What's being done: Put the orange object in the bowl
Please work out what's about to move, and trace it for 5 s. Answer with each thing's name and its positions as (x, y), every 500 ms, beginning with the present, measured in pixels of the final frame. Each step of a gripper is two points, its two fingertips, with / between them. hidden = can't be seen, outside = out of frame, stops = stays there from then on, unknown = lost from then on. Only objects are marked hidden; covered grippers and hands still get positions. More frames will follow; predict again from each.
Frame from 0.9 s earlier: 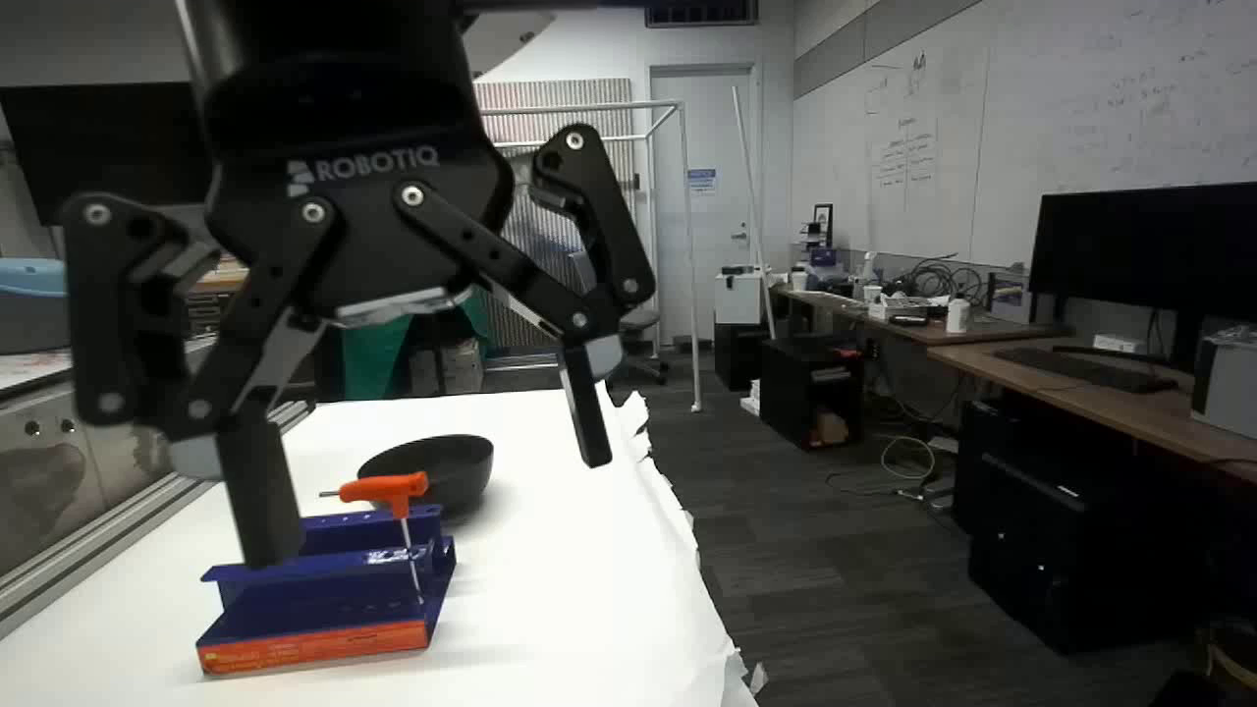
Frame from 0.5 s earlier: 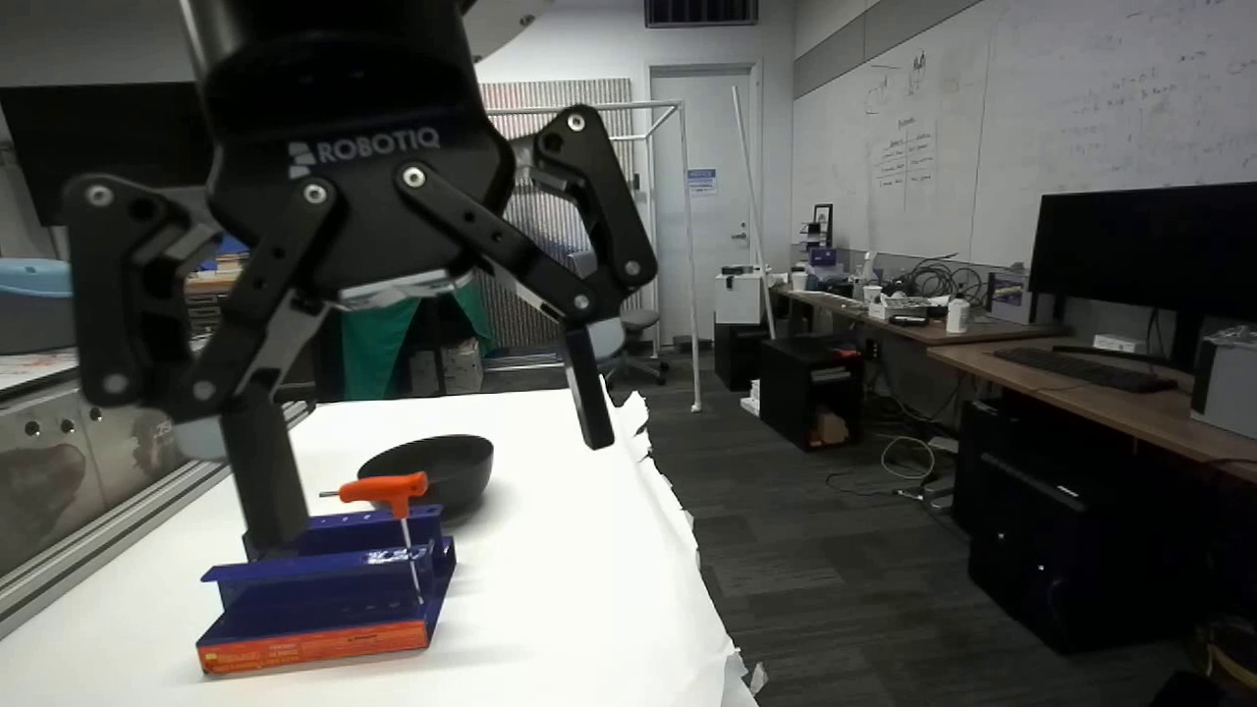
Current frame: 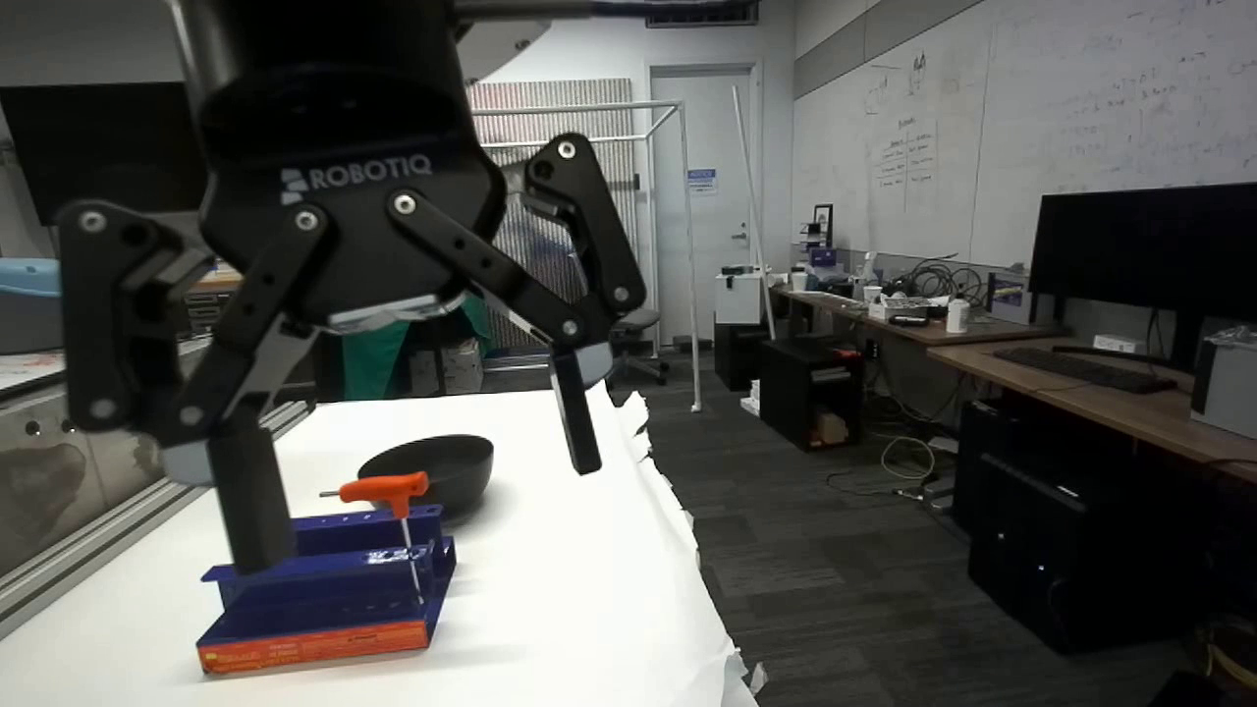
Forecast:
orange T-handle hex key: (391, 505) (391, 505) (391, 505) (391, 505) (391, 505) (389, 506) (393, 509) (393, 473) (390, 385) (391, 370) (393, 420)
blue tool rack with orange label: (330, 589) (330, 589) (330, 589) (330, 589) (330, 589) (330, 589) (338, 594) (350, 604) stops
gripper: (579, 470)/(285, 559) (579, 484)/(284, 572) (475, 489)/(311, 542) (427, 466)/(338, 486) (430, 455)/(376, 447) (418, 505)/(381, 495) (394, 516)/(383, 513) (401, 488)/(385, 491) (408, 355)/(389, 360) (403, 355)/(386, 355) (391, 456)/(375, 454)

